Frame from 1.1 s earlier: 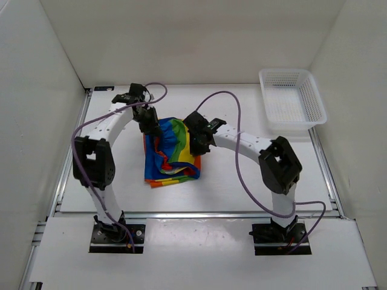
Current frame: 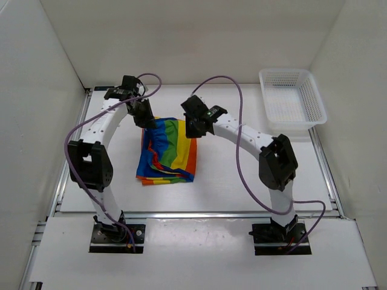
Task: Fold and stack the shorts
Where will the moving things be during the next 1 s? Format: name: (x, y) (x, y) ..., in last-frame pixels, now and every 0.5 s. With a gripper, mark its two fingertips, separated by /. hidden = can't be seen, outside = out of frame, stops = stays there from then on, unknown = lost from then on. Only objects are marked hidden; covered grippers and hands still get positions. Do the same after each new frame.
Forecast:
robot's left gripper: (155, 128)/(156, 128) (152, 134)/(153, 134) (140, 117)/(153, 112)
robot's right gripper: (189, 137)/(190, 137) (186, 133)/(186, 133) (198, 120)/(217, 121)

